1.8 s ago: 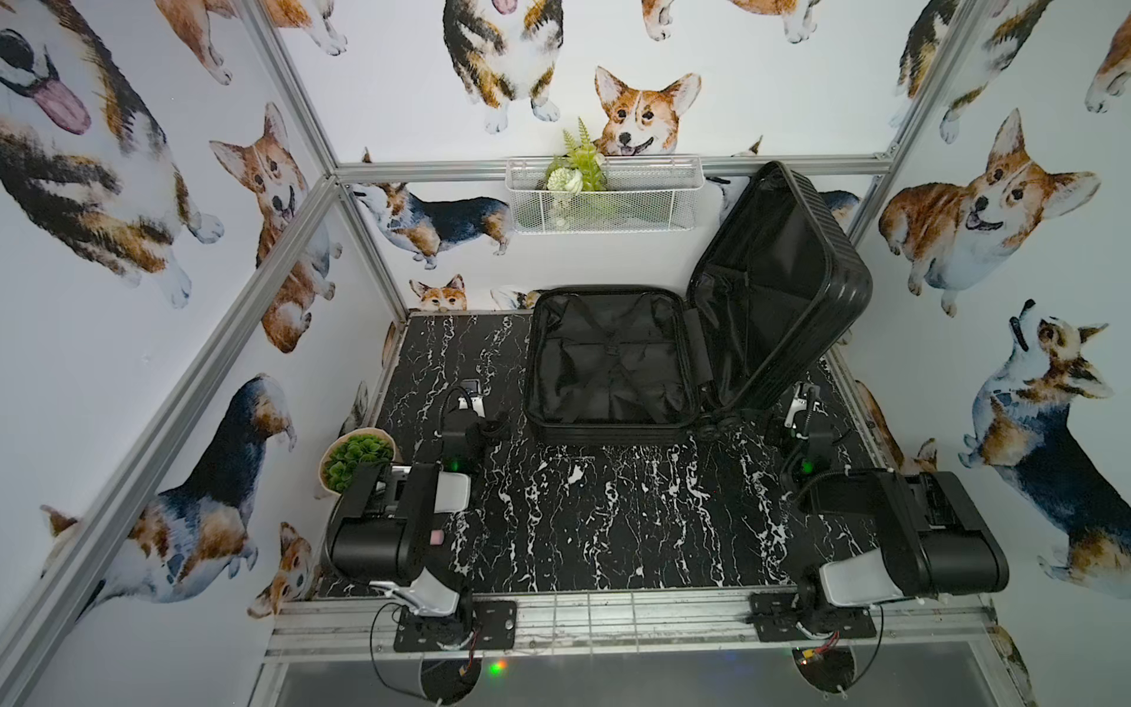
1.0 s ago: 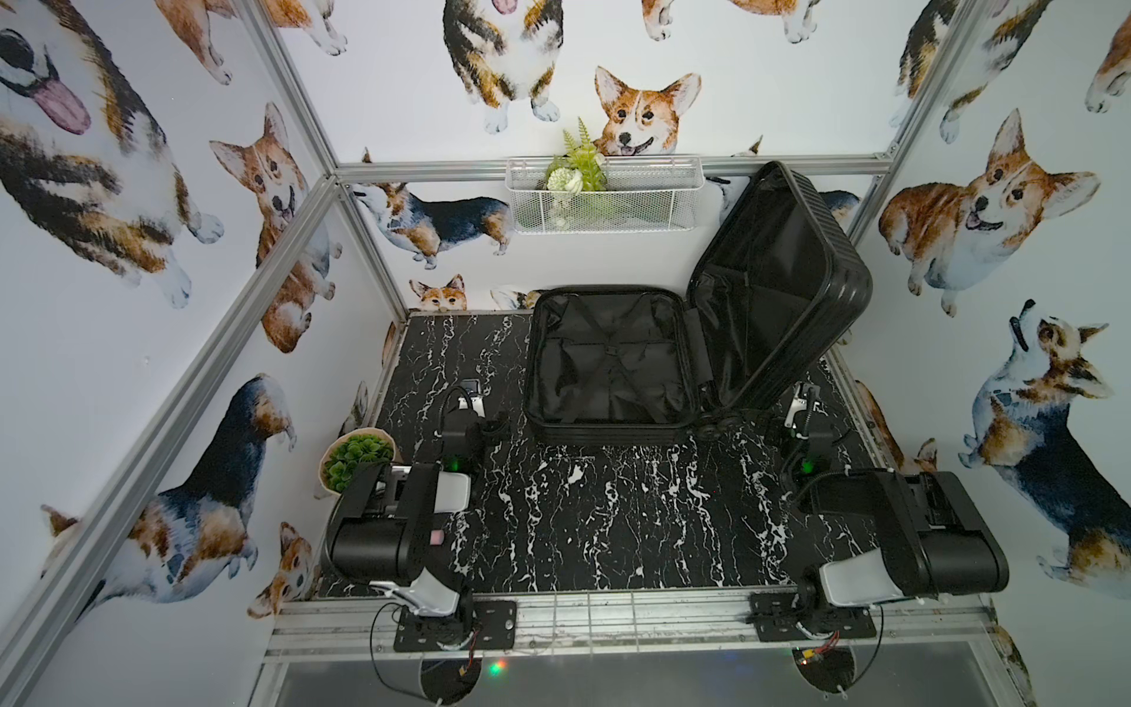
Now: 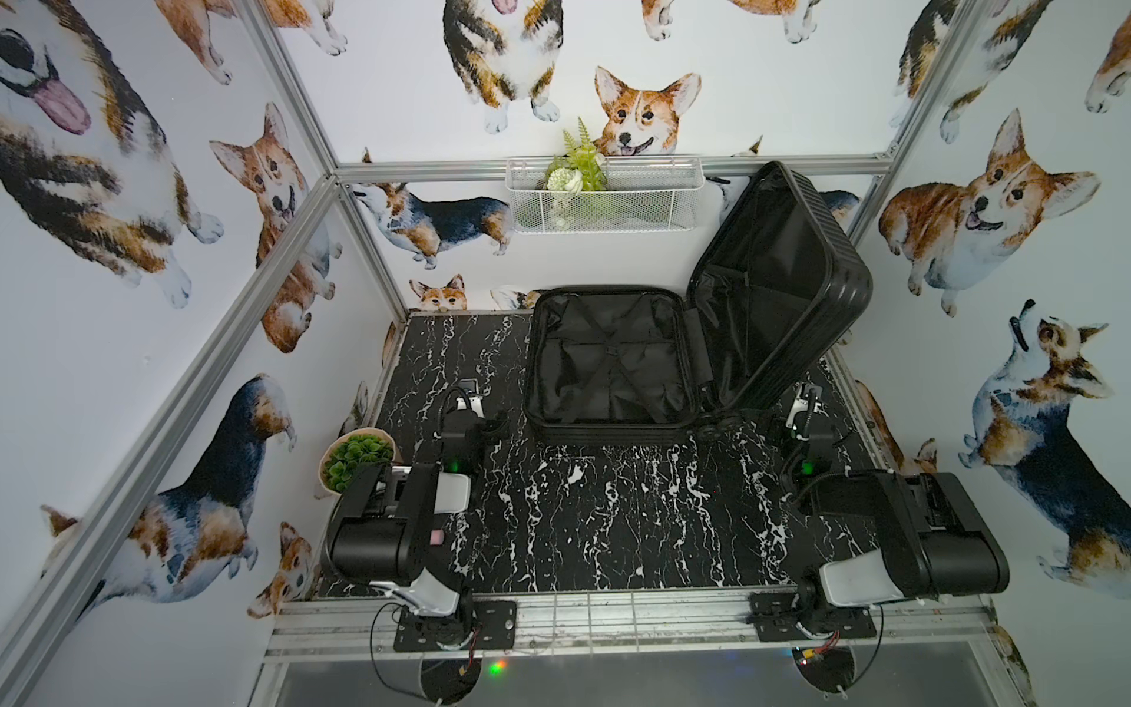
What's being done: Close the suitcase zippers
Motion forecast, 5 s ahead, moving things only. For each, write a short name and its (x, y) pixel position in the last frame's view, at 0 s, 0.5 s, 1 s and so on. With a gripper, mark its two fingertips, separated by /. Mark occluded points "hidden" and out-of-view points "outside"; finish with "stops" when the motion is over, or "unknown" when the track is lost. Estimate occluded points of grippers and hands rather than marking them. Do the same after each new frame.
black hard-shell suitcase: (702, 325) (702, 325) (702, 325) (702, 325) (702, 325) (702, 325) (702, 325) (695, 329) (673, 346) (641, 368) (613, 373)
left gripper: (504, 414)/(507, 431) (504, 414)/(507, 431) (504, 414)/(507, 431) (504, 414)/(507, 431) (498, 404)/(501, 423) (499, 372)/(501, 390) (510, 351)/(511, 368) (518, 347)/(518, 364) (501, 334)/(500, 351) (485, 321)/(483, 339) (473, 309)/(471, 327)
right gripper: (769, 417)/(767, 435) (769, 417)/(767, 435) (769, 417)/(767, 435) (769, 417)/(767, 435) (769, 419)/(766, 436) (809, 385)/(799, 403) (847, 357)/(832, 377) (865, 351)/(847, 373) (877, 343)/(860, 367) (865, 337)/(850, 361) (801, 339)/(795, 360)

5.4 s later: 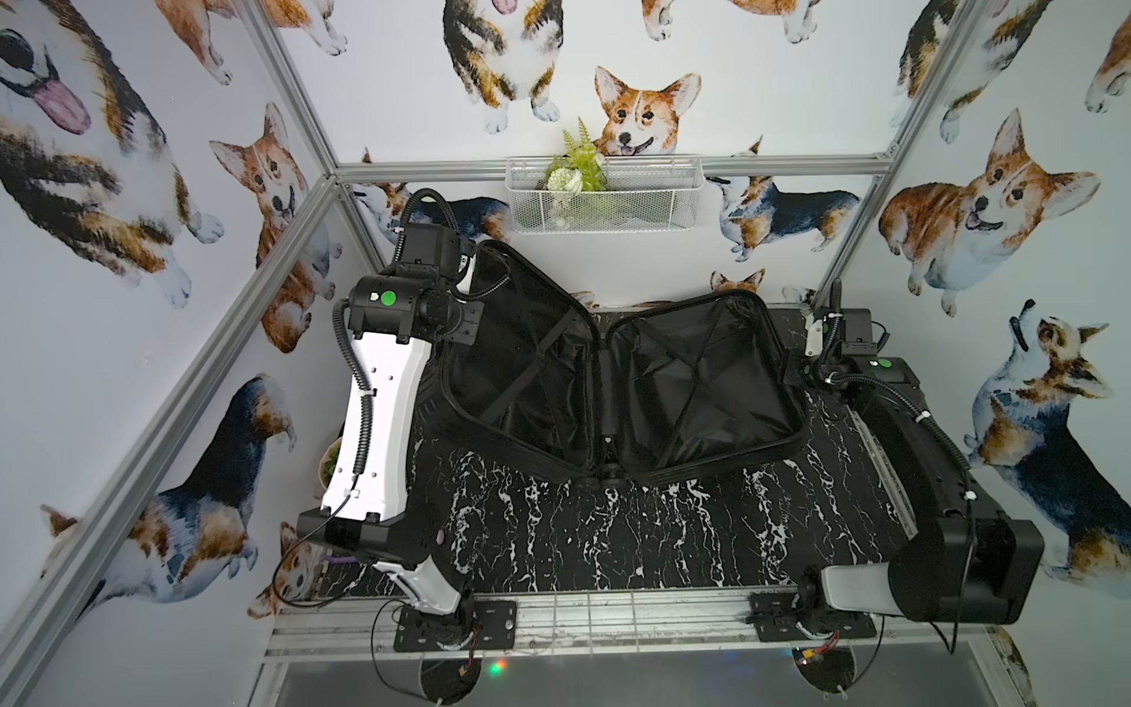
black hard-shell suitcase: (611, 375) (602, 382) (604, 380) (615, 362) (614, 370) (608, 380) (598, 380) (597, 380) (611, 380) (639, 382) (636, 382)
left gripper: (479, 309)/(475, 327) (486, 312)/(483, 330) (541, 317)/(536, 334) (620, 328)/(614, 346) (651, 338)/(643, 355) (670, 347)/(661, 363) (685, 363)/(676, 378) (708, 384)/(699, 397) (709, 407)/(697, 419) (670, 427)/(656, 435) (628, 417)/(615, 427)
right gripper: (788, 353)/(785, 373) (776, 377)/(774, 395) (751, 393)/(750, 410) (734, 394)/(733, 412) (725, 397)/(722, 415) (713, 401)/(709, 418) (720, 403)/(715, 420) (756, 399)/(750, 416) (777, 399)/(772, 418) (784, 404)/(779, 422) (751, 409)/(747, 427)

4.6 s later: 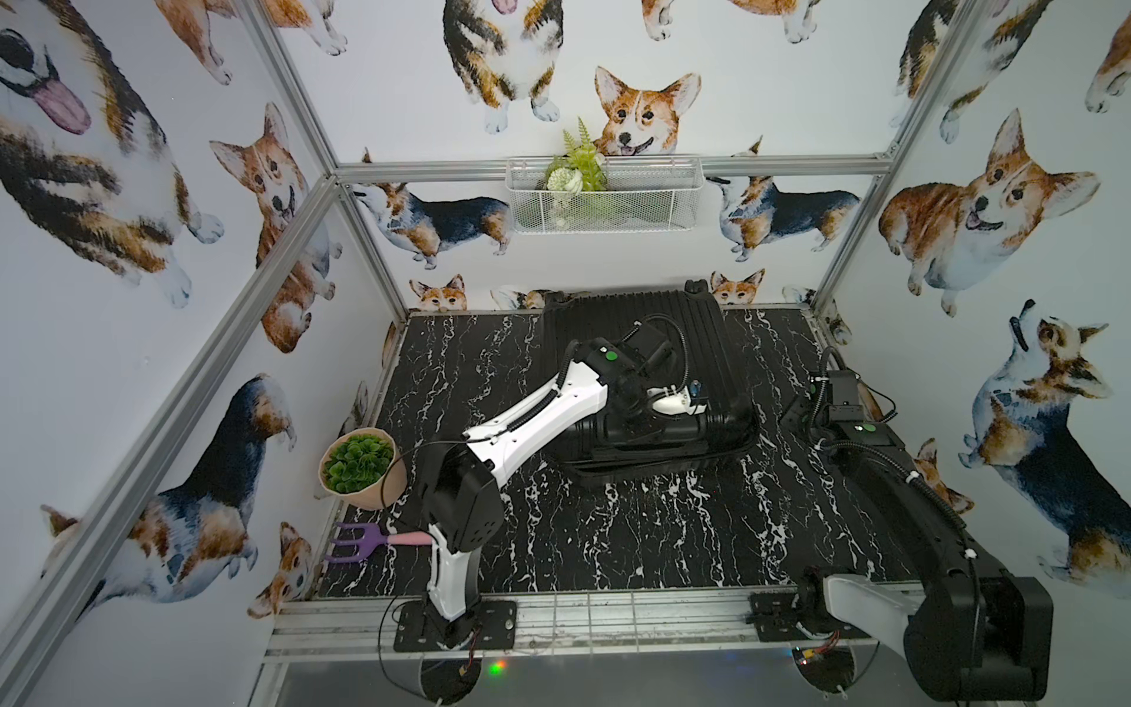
black hard-shell suitcase: (643, 382) (634, 382) (610, 375) (582, 364) (582, 368) (587, 374) (573, 367) (569, 363) stops
left gripper: (664, 430)/(650, 437) (622, 415)/(610, 426) (571, 407)/(560, 419) (540, 405)/(529, 417) (523, 386)/(516, 398) (508, 363)/(505, 375) (487, 336)/(487, 349) (484, 326)/(484, 339) (484, 324)/(484, 336) (483, 321)/(483, 333) (523, 344)/(518, 355)
right gripper: (785, 405)/(779, 422) (746, 410)/(742, 428) (703, 415)/(700, 433) (674, 420)/(673, 437) (692, 410)/(692, 431) (718, 400)/(720, 425) (700, 429)/(705, 451) (679, 426)/(680, 442) (669, 419)/(669, 433) (661, 414)/(661, 428) (659, 415)/(659, 428)

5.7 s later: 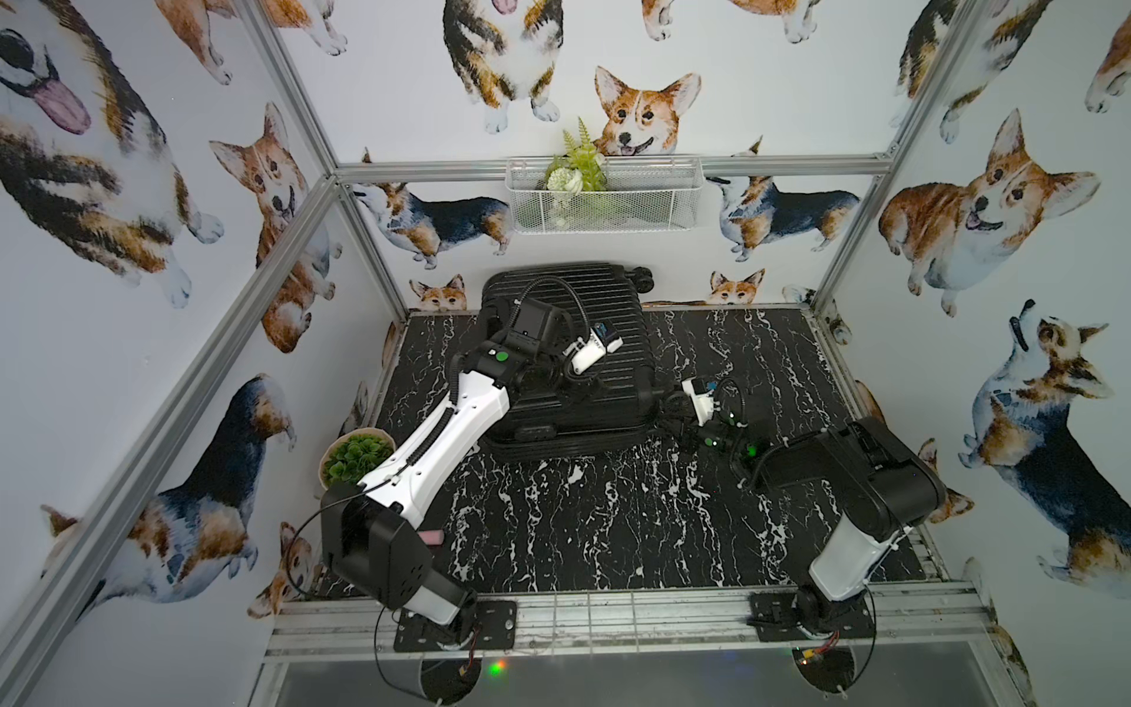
left gripper: (594, 385)/(581, 396) (642, 404)/(631, 415) (657, 406)/(646, 417) (658, 403)/(648, 416) (656, 405)/(645, 417) (646, 410)/(635, 421) stops
right gripper: (659, 417)/(659, 430) (661, 420)/(659, 432) (659, 426)/(657, 437) (658, 428)/(654, 439) (654, 429)/(651, 440) (652, 442)/(649, 453) (651, 436)/(647, 446) stops

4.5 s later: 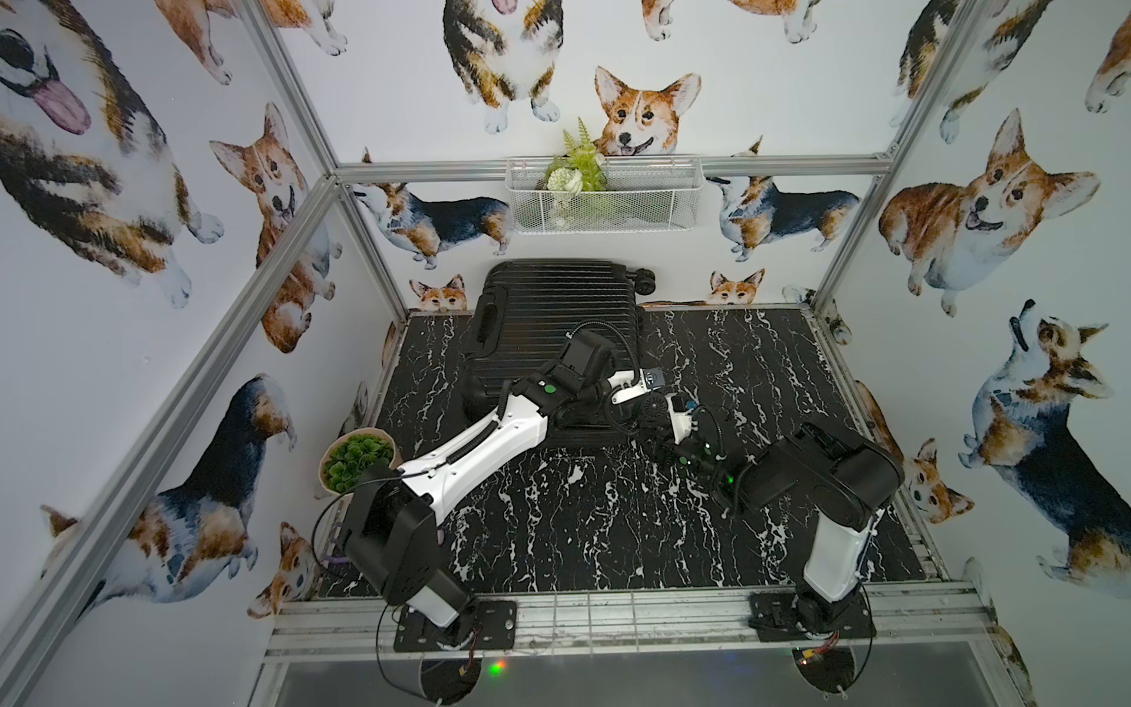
black hard-shell suitcase: (555, 355) (555, 355) (553, 355) (553, 355) (564, 359) (576, 361) stops
left gripper: (642, 410)/(631, 421) (642, 410)/(631, 421) (642, 410)/(631, 421) (643, 410)/(633, 421) (638, 414)/(627, 424) (661, 419)/(650, 430) (682, 415)/(672, 428) (680, 396)/(668, 408) (529, 322)/(523, 338) (504, 325)/(502, 339) (503, 333)/(502, 347)
right gripper: (642, 437)/(638, 447) (643, 440)/(640, 451) (640, 435)/(636, 445) (640, 435)/(636, 445) (659, 431)/(656, 442) (673, 428)/(668, 438) stops

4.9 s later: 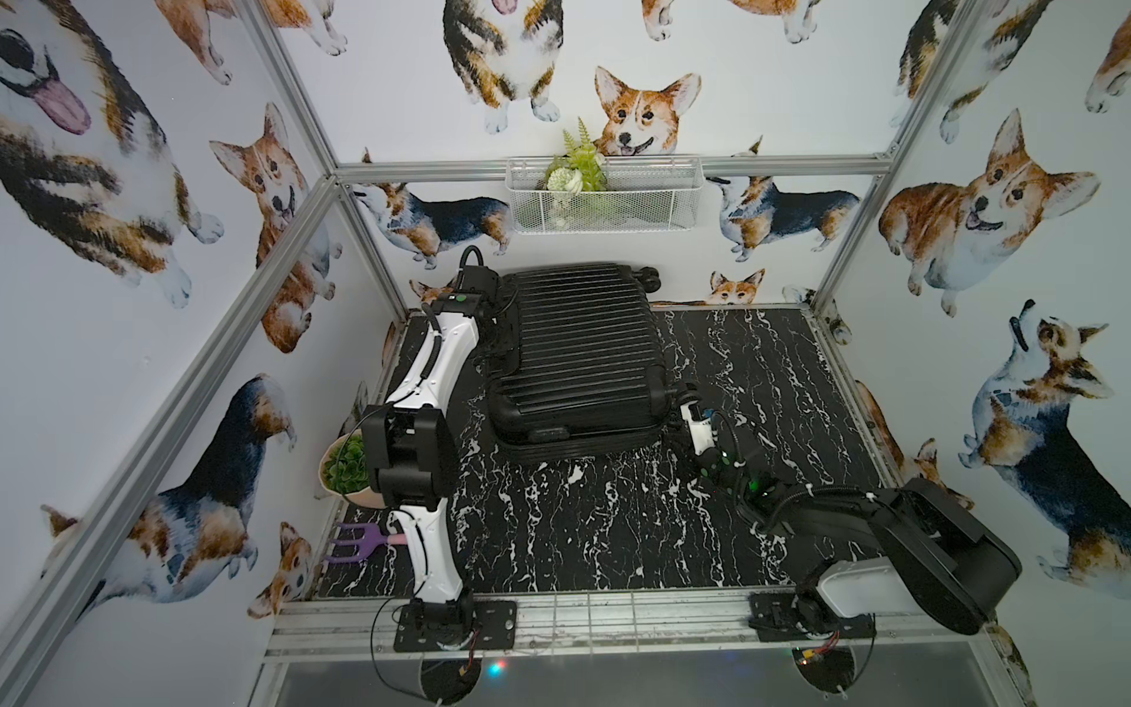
black hard-shell suitcase: (578, 361) (581, 364) (595, 367) (608, 366) (620, 364) (624, 361) (624, 361) (607, 363) (608, 364) (616, 365) (619, 366)
left gripper: (504, 332)/(502, 346) (502, 334)/(502, 348) (521, 356)/(516, 370) (550, 368)/(541, 380) (558, 336)/(548, 352) (553, 357)/(543, 368) (565, 378)/(555, 387) (583, 391)/(571, 398) (615, 396)/(603, 403) (648, 402)/(636, 410) (670, 403)/(657, 412)
right gripper: (670, 426)/(664, 437) (673, 426)/(668, 437) (645, 437)/(640, 446) (603, 456)/(599, 465) (642, 451)/(636, 460) (679, 440)/(673, 449) (679, 440)/(673, 449) (681, 441)/(676, 450) (678, 442)/(673, 451) stops

